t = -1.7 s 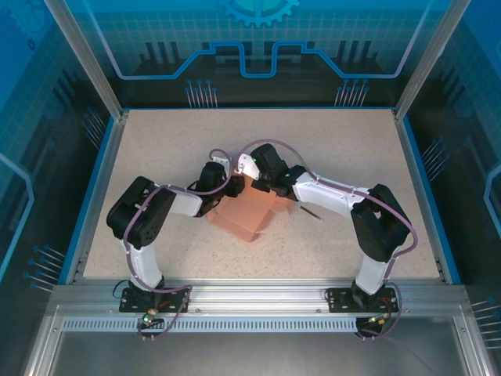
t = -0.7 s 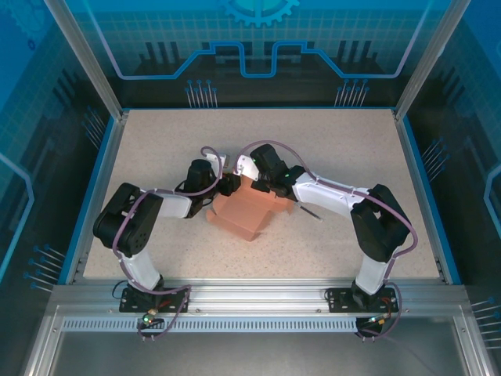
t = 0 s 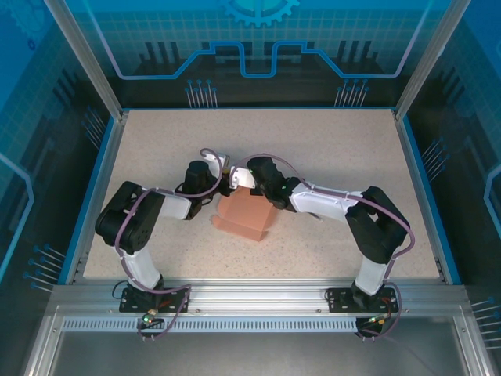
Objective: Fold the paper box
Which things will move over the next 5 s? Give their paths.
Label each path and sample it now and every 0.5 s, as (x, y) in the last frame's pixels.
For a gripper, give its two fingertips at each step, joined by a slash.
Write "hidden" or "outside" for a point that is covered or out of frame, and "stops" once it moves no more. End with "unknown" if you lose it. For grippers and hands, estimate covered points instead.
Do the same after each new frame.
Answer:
robot's left gripper: (233, 173)/(239, 175) (228, 176)/(240, 180) (230, 176)/(239, 179) (234, 174)/(240, 176) (235, 172)/(239, 172) (237, 171)/(240, 171) (231, 172)/(240, 173) (230, 174)/(243, 176) (232, 179)/(244, 183) (236, 184)/(244, 187) (238, 180)/(245, 183)

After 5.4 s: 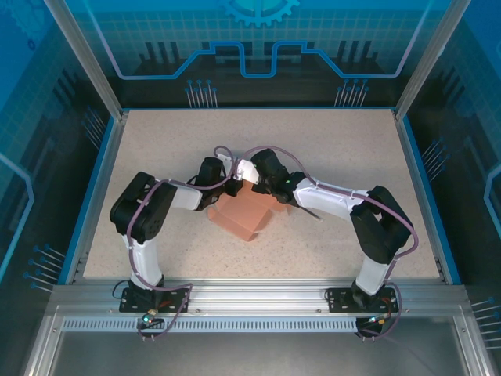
orange paper box: (248, 205) (249, 205) (249, 204) (249, 204) (249, 204) (249, 205) (249, 206) (250, 209) (250, 213) stops
robot's left gripper: (237, 178)/(240, 179) (238, 175)/(240, 176) (234, 177)/(242, 179) (230, 173)/(244, 177) (232, 175)/(239, 178) (238, 177)/(240, 178) (239, 178)/(240, 178) (240, 184)/(241, 185) (242, 186)/(244, 187) stops
robot's right gripper: (257, 171)/(258, 171) (259, 170)/(259, 169) (259, 170)/(259, 170) (259, 170)/(259, 170) (259, 171)/(259, 170) (259, 170)/(259, 170) (255, 173)/(258, 166) (253, 158)/(262, 149) (247, 167)/(254, 164) (245, 174)/(251, 171) (243, 175)/(249, 173)

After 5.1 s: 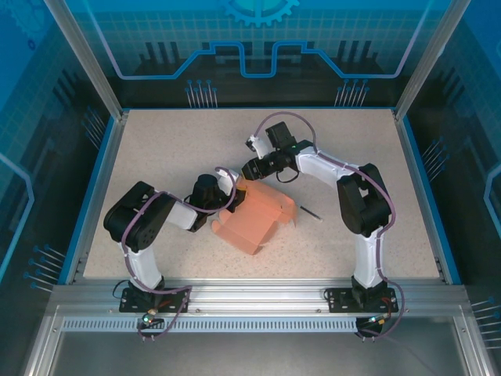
orange paper box: (254, 215) (249, 212) (247, 206) (244, 204) stops
robot's left gripper: (242, 188)/(245, 190) (243, 188)/(244, 189) (233, 183)/(234, 184) (226, 184)/(228, 184) stops
robot's right gripper: (243, 175)/(249, 172) (246, 174)/(253, 171) (272, 165)/(284, 160) (263, 189)/(277, 183) (255, 188)/(268, 184) (259, 188)/(272, 183) (270, 201)/(286, 197) (268, 201)/(284, 198) (266, 201)/(283, 198) (260, 197)/(275, 194) (252, 198)/(266, 194)

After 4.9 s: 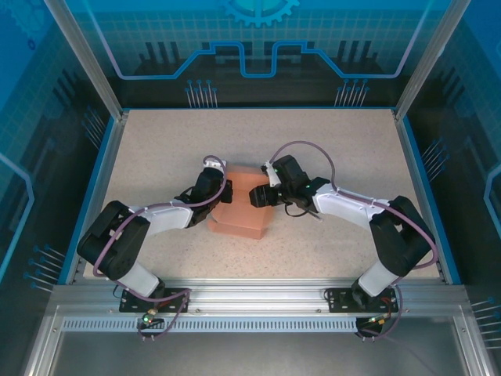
robot's right gripper: (252, 198)/(266, 194) (256, 200)/(271, 194) (271, 191)/(285, 181) (306, 179)/(322, 176) (285, 192)/(296, 189) (274, 190)/(285, 185) (273, 194)/(282, 187) (270, 197)/(279, 189) (265, 187)/(273, 180) (264, 182)/(273, 176) (264, 179)/(274, 173)

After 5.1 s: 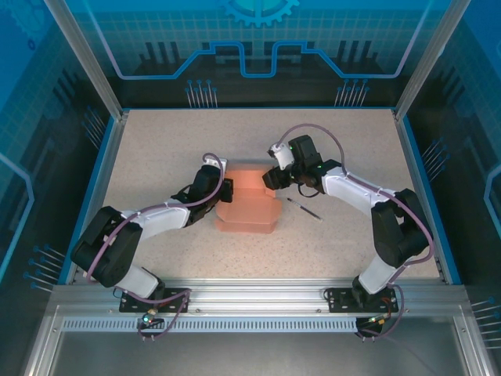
orange paper box: (248, 198) (250, 198) (252, 198) (253, 198) (252, 199) (251, 200) (248, 202) (246, 203) (242, 208) (244, 206) (246, 205)
robot's left gripper: (228, 182)/(230, 182) (228, 182)/(230, 182) (228, 183)/(230, 183) (229, 183)/(230, 184) (230, 184)/(231, 184) (230, 182)/(231, 183) (229, 183)/(231, 183) (228, 187)/(229, 188) (224, 198)/(225, 198) (224, 201)/(229, 203) (230, 189)/(242, 194)
robot's right gripper: (265, 179)/(275, 173) (269, 183)/(279, 177) (273, 184)/(277, 182) (277, 180)/(279, 179) (277, 178)/(281, 176) (273, 184)/(283, 180) (263, 185)/(280, 177) (270, 167)/(290, 159) (273, 177)/(291, 171) (275, 183)/(293, 177) (278, 189)/(295, 183)

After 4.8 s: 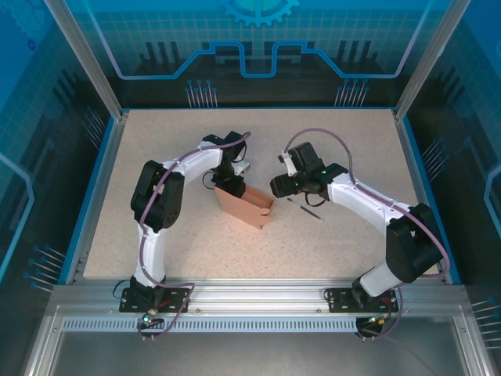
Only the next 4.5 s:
orange paper box: (246, 204) (245, 205) (243, 206) (237, 209) (234, 210) (234, 210) (235, 208) (237, 203) (239, 199) (243, 192)
robot's left gripper: (228, 194)/(237, 197) (230, 183)/(245, 189) (206, 155)/(224, 157) (166, 178)/(185, 171) (161, 180)/(180, 171) (161, 179)/(180, 171) (160, 178)/(179, 170) (161, 178)/(180, 171) (163, 179)/(181, 171) (165, 180)/(183, 172)
robot's right gripper: (276, 187)/(294, 180) (271, 197)/(287, 192) (263, 207)/(274, 204) (249, 229)/(261, 224) (243, 194)/(253, 183) (235, 192)/(241, 181) (232, 194)/(234, 188) (238, 195)/(239, 192) (260, 196)/(261, 194) (267, 192)/(268, 191)

